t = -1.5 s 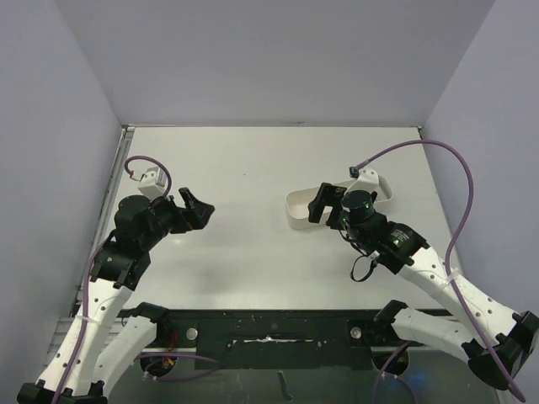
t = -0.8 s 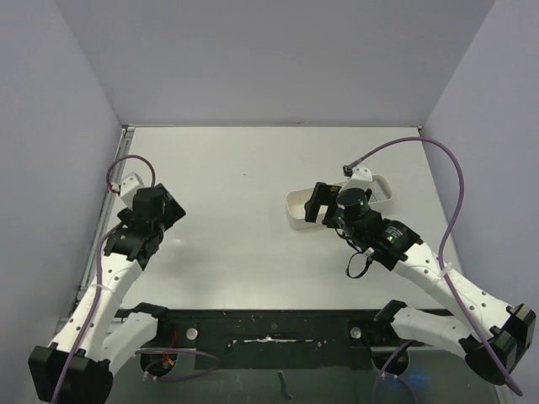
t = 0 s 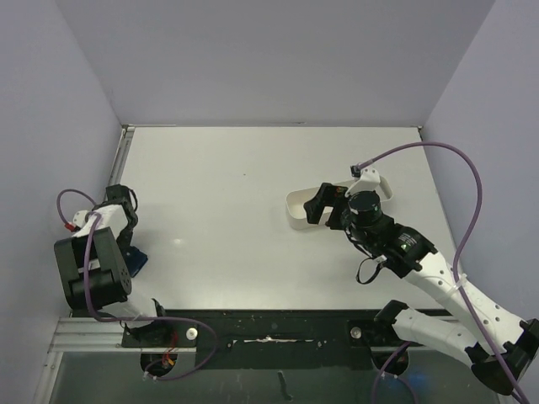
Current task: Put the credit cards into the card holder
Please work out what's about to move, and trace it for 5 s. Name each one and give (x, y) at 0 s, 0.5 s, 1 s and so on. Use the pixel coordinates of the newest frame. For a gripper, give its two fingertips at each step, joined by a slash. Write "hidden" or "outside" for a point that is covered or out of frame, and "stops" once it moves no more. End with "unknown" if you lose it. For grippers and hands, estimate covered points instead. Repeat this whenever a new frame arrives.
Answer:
blue card holder: (131, 260) (152, 251) (174, 244) (199, 247) (223, 251) (224, 251) (225, 251) (229, 253) (237, 258) (241, 263) (243, 264)
robot's left gripper: (115, 261)/(121, 241) (136, 245)/(146, 227) (169, 242)/(184, 226) (216, 248)/(233, 233) (199, 251)/(210, 240) (201, 258)/(208, 251) (209, 252)/(215, 246) (216, 249)/(216, 249) (228, 254)/(228, 254) (231, 258)/(231, 258) (231, 258)/(231, 258)
robot's right gripper: (306, 204)/(334, 207) (311, 204)/(340, 208) (316, 209)/(345, 214) (315, 212)/(344, 217) (308, 215)/(338, 220) (299, 219)/(328, 223) (296, 219)/(324, 223) (281, 232)/(304, 232) (261, 244)/(267, 244) (243, 255)/(250, 254) (239, 259)/(247, 258)

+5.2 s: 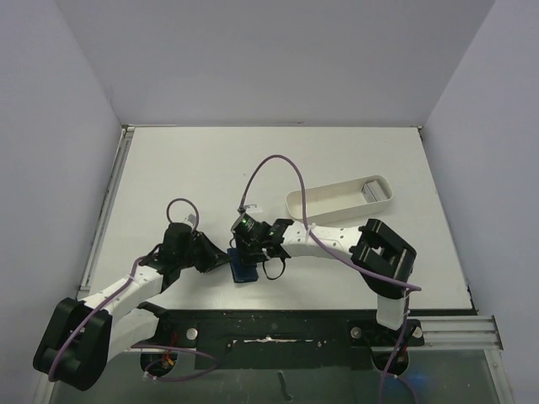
blue card holder: (243, 264) (244, 265) (246, 265) (248, 265) (263, 258) (274, 255) (273, 259) (261, 262) (263, 260) (269, 258) (272, 258)
robot's left gripper: (231, 258)/(231, 258) (231, 258)/(231, 258) (232, 259)/(232, 259) (230, 261)/(233, 259) (226, 247)/(237, 240) (232, 261)/(240, 254) (227, 257)/(235, 250) (232, 267)/(239, 261) (244, 271)/(250, 266) (248, 268)/(254, 263) (253, 265)/(255, 263)
robot's right gripper: (240, 260)/(248, 259) (246, 259)/(246, 259) (250, 257)/(250, 257) (267, 254)/(267, 254) (260, 240)/(260, 240) (282, 239)/(282, 239) (264, 243)/(264, 243) (277, 252)/(277, 252) (294, 252)/(294, 252) (308, 257)/(308, 257) (310, 260)/(310, 260)

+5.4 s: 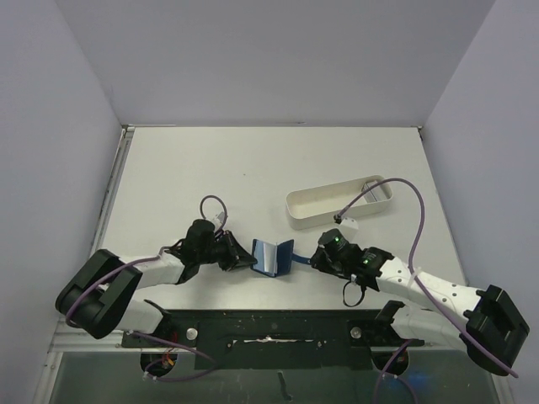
robot's right gripper: (312, 260)/(316, 261) (280, 243)/(289, 245) (260, 250)/(271, 251) (266, 256)/(275, 257) (269, 258)/(277, 259) (259, 252)/(272, 253) (257, 254)/(271, 256) (258, 255)/(271, 257) (260, 255)/(273, 257) (262, 256)/(274, 258) (265, 255)/(278, 257)

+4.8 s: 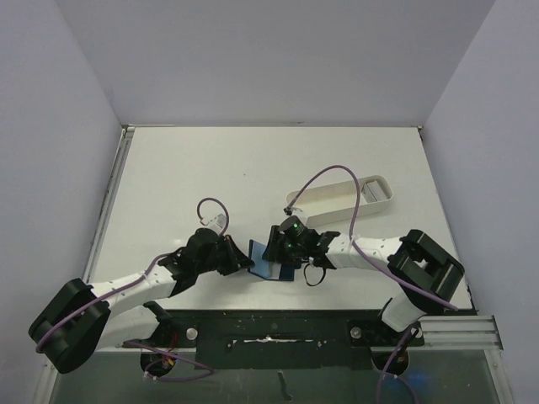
robot's right gripper: (265, 256)/(276, 258) (255, 250)/(272, 252) (253, 254)/(268, 256) (255, 255)/(269, 257) (257, 255)/(272, 257) (268, 254)/(286, 257) (280, 254)/(298, 255) (269, 254)/(274, 254) (270, 257)/(276, 257) (263, 255)/(271, 255) (271, 255)/(279, 255)

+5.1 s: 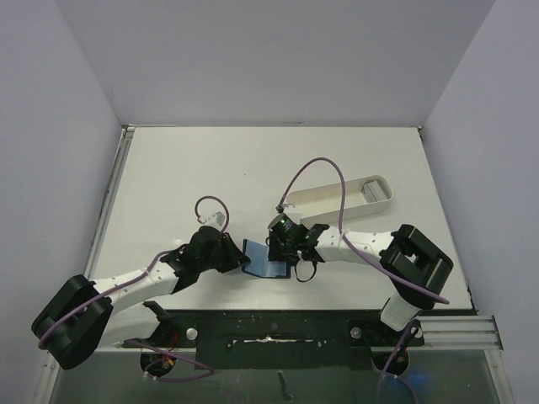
light grey credit card: (370, 193) (370, 193) (370, 193) hidden hidden hidden hidden hidden hidden (349, 190) (296, 235)
robot's right gripper: (271, 256)/(279, 256) (278, 259)/(285, 259) (291, 230)/(301, 230) (359, 186)/(371, 187) (366, 192)/(378, 191) (369, 195)/(379, 193) (374, 194)/(379, 193) (376, 191)/(377, 191) (371, 184)/(371, 184) (350, 184)/(350, 184) (300, 232)/(300, 232)

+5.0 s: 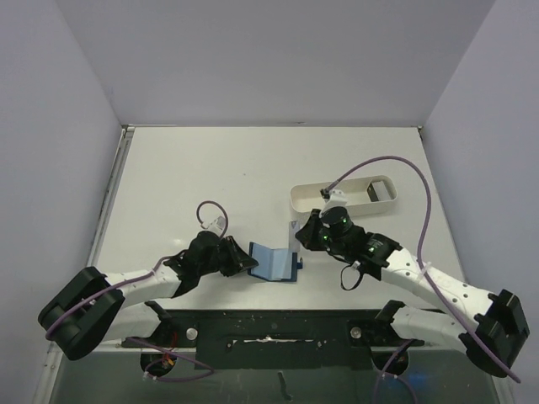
light grey credit card: (294, 237) (275, 252) (275, 256) (275, 261) (275, 264) (272, 265) (271, 266) (268, 266) (265, 266) stops
robot's left gripper: (256, 264)/(257, 263) (250, 265)/(254, 263) (249, 267)/(249, 267) (247, 270)/(247, 270) stops
robot's right gripper: (297, 234)/(297, 234) (277, 252)/(277, 252) (282, 257)/(282, 257) (279, 259)/(279, 259) (278, 263)/(278, 263) (276, 263)/(277, 263) (272, 264)/(278, 265) (266, 263)/(275, 264) stops

